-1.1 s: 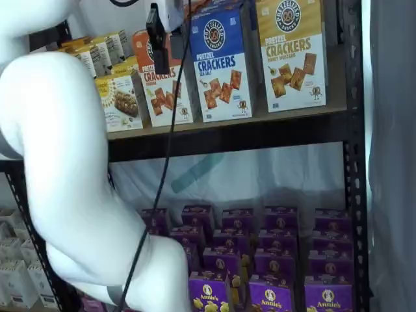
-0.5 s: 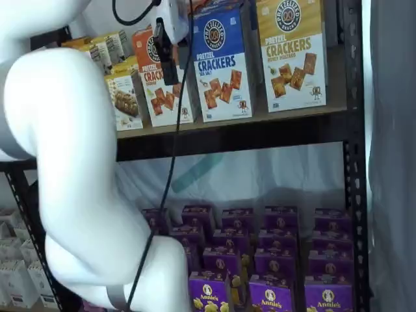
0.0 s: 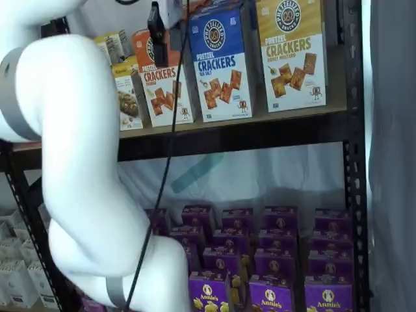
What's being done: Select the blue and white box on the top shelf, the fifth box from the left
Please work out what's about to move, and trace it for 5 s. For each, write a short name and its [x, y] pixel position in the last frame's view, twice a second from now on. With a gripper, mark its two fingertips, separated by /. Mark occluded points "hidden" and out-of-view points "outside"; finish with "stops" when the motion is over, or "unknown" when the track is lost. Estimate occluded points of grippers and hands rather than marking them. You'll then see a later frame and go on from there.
robot gripper: [161, 66]/[176, 49] [158, 46]/[174, 27] [173, 33]/[186, 16] [185, 31]/[197, 15] [194, 32]/[206, 18] [198, 34]/[210, 21] [202, 37]/[212, 24] [204, 38]/[214, 26] [203, 38]/[213, 26] [202, 39]/[213, 27] [203, 42]/[213, 30]

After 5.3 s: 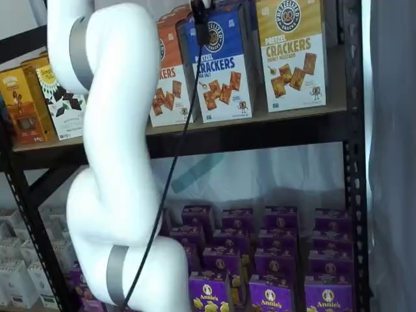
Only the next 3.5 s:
blue and white pretzel cracker box: [221, 66] [220, 66] [220, 67] [217, 69] [213, 71] [209, 76] [203, 95] [199, 116]
robot gripper: [203, 44]/[213, 32] [203, 47]/[212, 34] [202, 48]/[211, 36] [199, 49]/[208, 37] [195, 50]/[205, 39] [191, 55]/[201, 43] [184, 75]/[195, 63] [179, 97]/[190, 84]

